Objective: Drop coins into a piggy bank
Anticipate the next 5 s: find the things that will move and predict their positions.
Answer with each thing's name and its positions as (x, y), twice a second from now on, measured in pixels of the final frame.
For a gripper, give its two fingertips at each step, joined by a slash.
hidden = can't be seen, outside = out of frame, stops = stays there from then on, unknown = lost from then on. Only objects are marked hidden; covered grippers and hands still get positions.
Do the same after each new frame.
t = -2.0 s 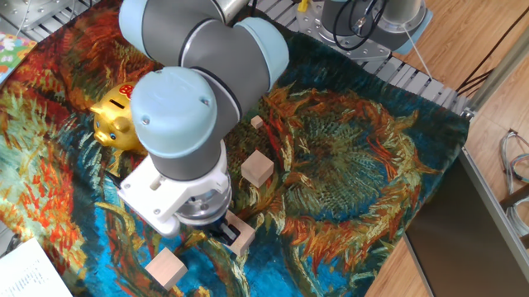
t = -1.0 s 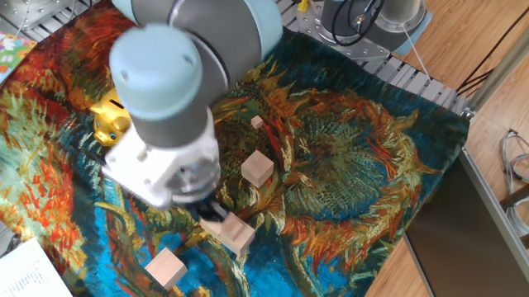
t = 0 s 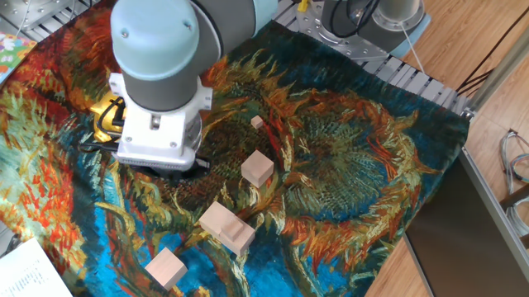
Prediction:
small coin: hidden hidden hidden (159, 150) (153, 142) (155, 147) (141, 130) (136, 124) (130, 116) (125, 114) (119, 112)
gripper: (176, 183)/(175, 183) (182, 179)/(181, 179) (166, 153)/(165, 153) (159, 146)/(159, 147) (153, 139)/(153, 139) (154, 144)/(153, 144) (143, 128)/(142, 128) (139, 123)/(138, 123) (131, 114)/(131, 115) (126, 112)/(125, 112) (120, 111)/(120, 111)

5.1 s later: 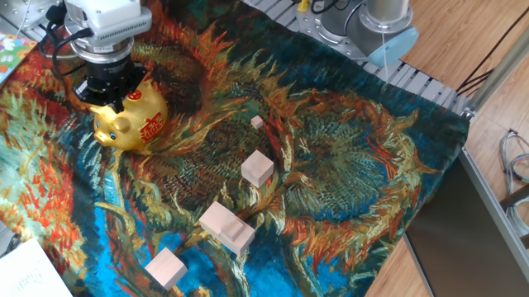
gripper: (120, 110)/(119, 110) (122, 109)/(121, 109) (123, 107)/(122, 107) (121, 108)/(120, 108) (122, 108)/(122, 109) (124, 107)/(123, 108) (124, 107)/(124, 107) (126, 107)/(125, 107) (132, 103)/(118, 110) (131, 102)/(117, 109) (123, 98)/(111, 103)

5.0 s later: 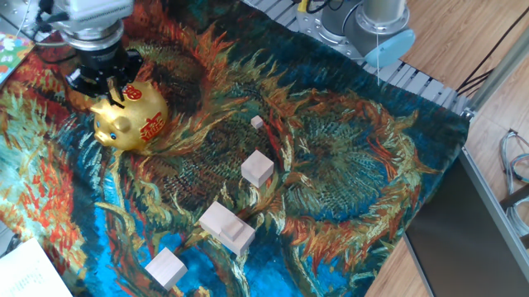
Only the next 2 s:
gripper: (123, 98)/(111, 103) (112, 112)/(104, 111) (113, 126)/(108, 123) (128, 131)/(118, 125) (157, 156)/(147, 150)

